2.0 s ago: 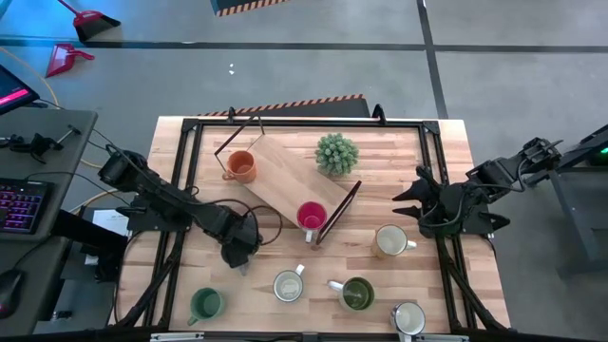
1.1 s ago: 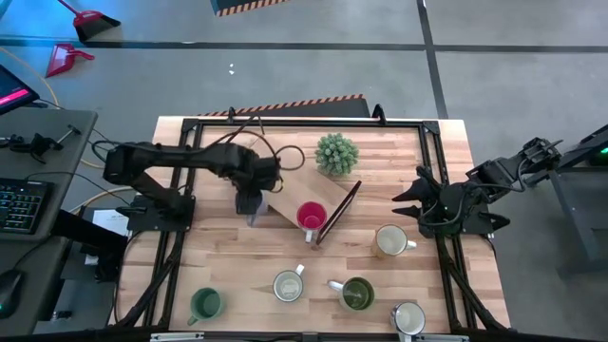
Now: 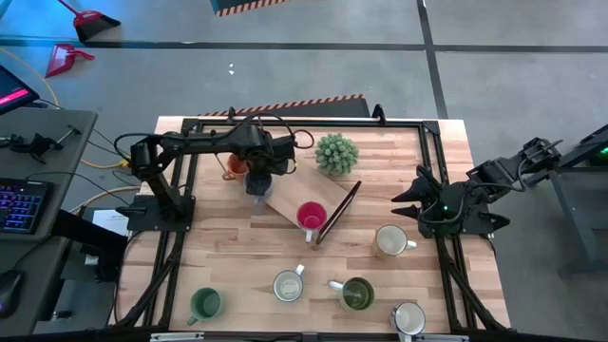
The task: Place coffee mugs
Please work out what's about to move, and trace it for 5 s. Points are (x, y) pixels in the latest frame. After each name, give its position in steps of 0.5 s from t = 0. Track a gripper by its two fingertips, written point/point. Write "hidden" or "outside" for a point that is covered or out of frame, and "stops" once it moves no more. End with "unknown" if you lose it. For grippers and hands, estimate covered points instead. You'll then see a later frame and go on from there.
robot's left gripper: (262, 174)/(262, 174) (264, 172)/(264, 172) (263, 171)/(262, 172) (268, 170)/(268, 172) (267, 168)/(266, 174) (266, 161)/(265, 169) (251, 177)/(251, 185) (228, 215)/(229, 224) (226, 232)/(229, 240) (243, 228)/(245, 235) (228, 226)/(230, 234)
robot's right gripper: (392, 211)/(392, 202) (391, 211)/(391, 202) (390, 211)/(390, 202) (390, 211)/(390, 202) (390, 211)/(390, 202) (391, 213)/(391, 205) (390, 211)/(389, 202) (389, 207)/(389, 198) (387, 206)/(387, 197) (379, 206)/(380, 197) (376, 202)/(377, 194)

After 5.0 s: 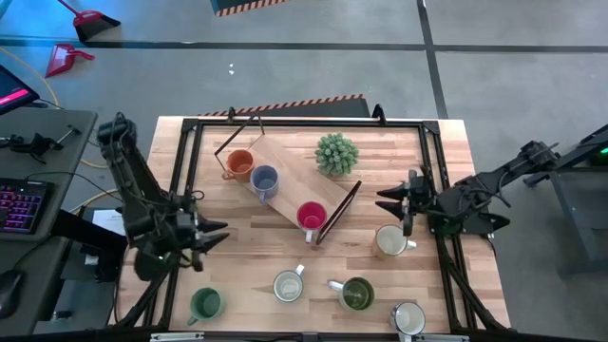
robot's left gripper: (228, 226)/(230, 234) (213, 199)/(212, 208) (216, 183)/(216, 193) (222, 176)/(223, 185) (224, 170)/(225, 179) stops
robot's right gripper: (376, 202)/(377, 194) (379, 195)/(381, 188) (376, 188)/(378, 180) (375, 183)/(377, 177) (375, 184)/(377, 177) (365, 191)/(367, 184) (380, 204)/(382, 197) (388, 229)/(390, 222) (388, 233)/(391, 225) (386, 234)/(389, 226) (386, 233)/(387, 232)

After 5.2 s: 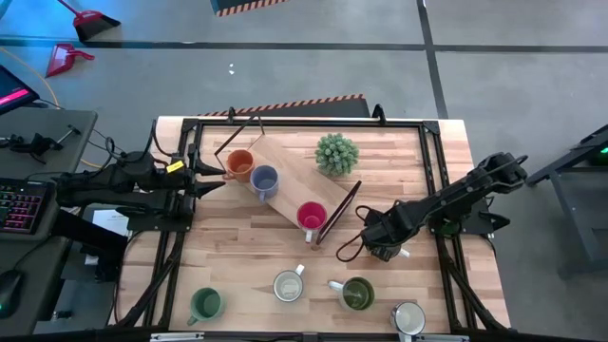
yellow mug with white interior: (386, 244) (366, 234) (337, 199) (311, 172) (304, 164) (306, 170) (307, 172) (303, 177) stops
robot's right gripper: (386, 232)/(386, 232) (371, 220)/(371, 220) (346, 184)/(346, 184) (321, 161)/(321, 161) (316, 156)/(316, 156) (312, 171)/(312, 171) (322, 173)/(322, 173) (315, 183)/(315, 183) stops

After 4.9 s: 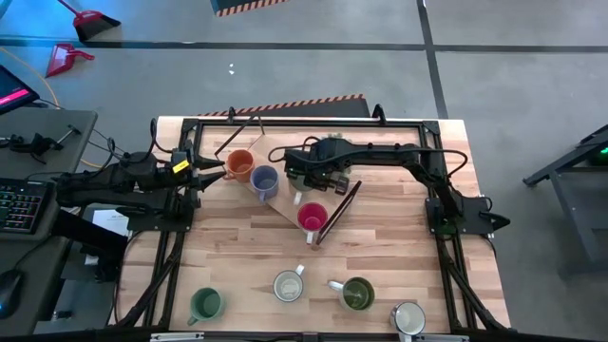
yellow mug with white interior: (300, 181) (298, 182) (297, 183) (295, 183) (295, 183) (295, 183) (295, 183) (295, 183) (294, 184) (292, 190) (289, 195)
robot's right gripper: (313, 186)/(313, 186) (312, 191)/(312, 191) (309, 189)/(310, 189) (304, 186)/(310, 187) (305, 172)/(313, 173) (305, 156)/(312, 156) (299, 160)/(303, 160) (300, 161)/(304, 160) (299, 167)/(303, 166) (296, 173)/(299, 172) (293, 176)/(297, 175)

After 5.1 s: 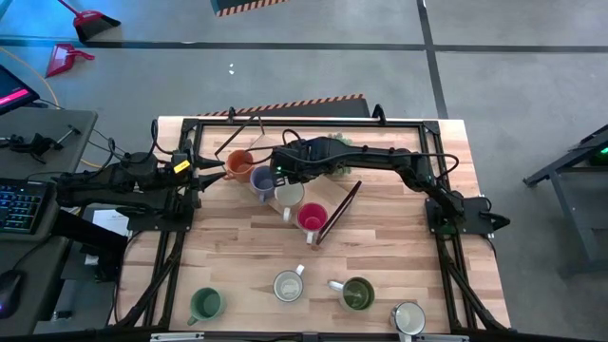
robot's left gripper: (226, 164)/(227, 172) (226, 164)/(227, 172) (227, 167)/(228, 176) (225, 160)/(227, 169) (220, 152)/(223, 160) (221, 152)/(224, 159) (230, 156)/(234, 163) (233, 161)/(233, 171) (230, 189)/(229, 197) (222, 248)/(219, 257) (215, 268)/(214, 276)
robot's right gripper: (293, 176)/(297, 175) (293, 175)/(297, 175) (285, 155)/(288, 153) (324, 158)/(325, 153) (392, 157)/(392, 152) (390, 181)/(390, 177) (381, 201)/(381, 200) (379, 196)/(379, 195) stops

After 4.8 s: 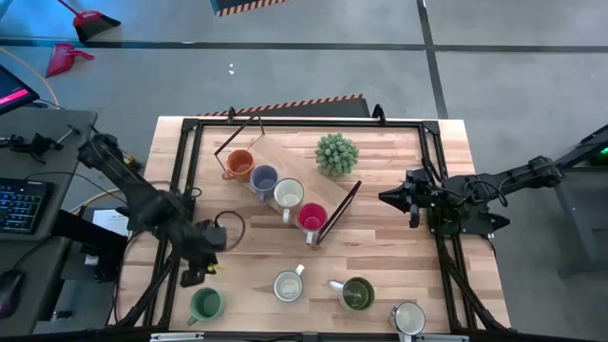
mint green mug: (206, 305) (206, 305) (206, 305) (206, 305) (214, 297) (228, 285) (251, 240) (271, 176) (275, 139) (271, 136) (267, 136)
robot's left gripper: (216, 264)/(215, 273) (207, 280)/(206, 289) (207, 288)/(207, 297) (209, 286)/(210, 295) (212, 287)/(212, 289) (229, 271)/(229, 272) (245, 228)/(245, 228) (264, 161)/(264, 161) (268, 127)/(268, 128) (267, 126)/(268, 127) (261, 127)/(262, 128)

